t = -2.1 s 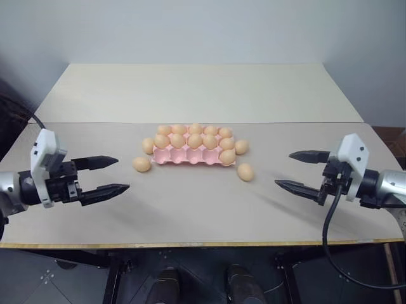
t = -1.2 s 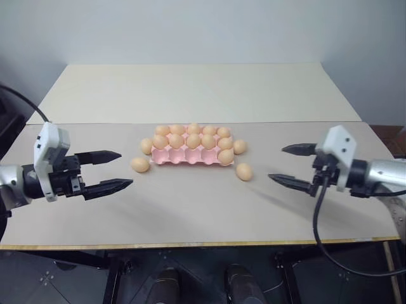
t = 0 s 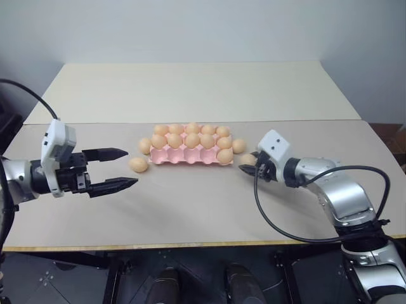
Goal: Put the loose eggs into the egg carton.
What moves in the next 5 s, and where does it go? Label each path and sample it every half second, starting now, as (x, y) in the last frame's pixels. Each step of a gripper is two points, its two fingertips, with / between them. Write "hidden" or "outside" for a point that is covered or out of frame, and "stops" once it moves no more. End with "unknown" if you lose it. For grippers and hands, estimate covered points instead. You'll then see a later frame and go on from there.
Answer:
brown egg: (249, 161) (233, 156) (220, 154) (206, 153) (205, 153) (205, 153) (204, 153) (202, 153) (200, 153) (202, 153) (205, 153)
brown egg: (239, 146) (237, 146) (237, 146) (237, 146) (236, 145) (236, 145) (234, 146) (250, 137) (218, 135) (189, 142) (190, 150)
left gripper: (129, 153)/(139, 180) (123, 153)/(135, 178) (116, 152)/(128, 176) (108, 151)/(122, 174) (112, 151)/(125, 174) (116, 150)/(129, 174) (117, 149)/(130, 174) (119, 147)/(132, 173) (122, 146)/(134, 171) (119, 145)/(133, 169) (114, 144)/(129, 167)
right gripper: (249, 154)/(239, 167) (259, 149)/(246, 164) (275, 149)/(259, 168) (291, 149)/(273, 172) (272, 144)/(258, 167) (248, 137)/(239, 161) (236, 135)/(229, 154) (252, 130)/(245, 144) (220, 127)/(214, 143) (208, 122)/(199, 143) (234, 111)/(220, 138)

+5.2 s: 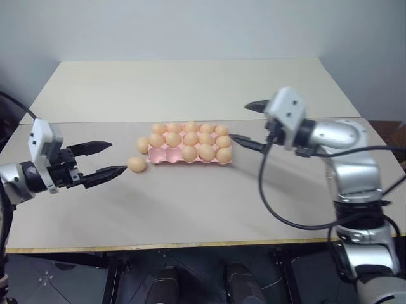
brown egg: (136, 164) (137, 164) (138, 164) (138, 164) (130, 163) (154, 151) (174, 149) (174, 152) stops
left gripper: (112, 144)/(128, 167) (112, 155)/(129, 173) (117, 161)/(138, 174) (133, 157)/(147, 165) (132, 154)/(144, 162) (157, 143)/(167, 153) (172, 134)/(184, 148) (153, 127)/(169, 146) (126, 131)/(145, 149) (100, 135)/(122, 152) (116, 129)/(139, 138)
right gripper: (244, 106)/(228, 136) (267, 132)/(253, 158) (277, 144)/(265, 172) (275, 141)/(262, 170) (275, 140)/(261, 168) (276, 138)/(261, 166) (278, 136)/(262, 165) (280, 136)/(263, 164) (280, 136)/(264, 163) (281, 136)/(266, 161) (276, 135)/(259, 160)

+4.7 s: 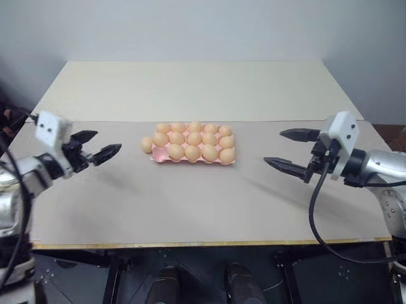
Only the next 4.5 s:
brown egg: (147, 145) (146, 145) (146, 145) (146, 144) (146, 144) (150, 144) (155, 144) (160, 149) stops
left gripper: (98, 132)/(122, 144) (128, 127)/(150, 134) (135, 129)/(155, 135) (137, 132)/(155, 137) (140, 135)/(156, 139) (146, 135)/(161, 141) (154, 135)/(167, 144) (160, 134)/(175, 148) (110, 134)/(129, 155) (104, 156)/(118, 179)
right gripper: (279, 133)/(263, 158) (275, 136)/(256, 161) (273, 137)/(255, 161) (272, 136)/(253, 161) (270, 136)/(252, 161) (270, 135)/(251, 160) (269, 134)/(250, 159) (269, 134)/(249, 159) (273, 141)/(255, 167) (282, 148)/(267, 174)

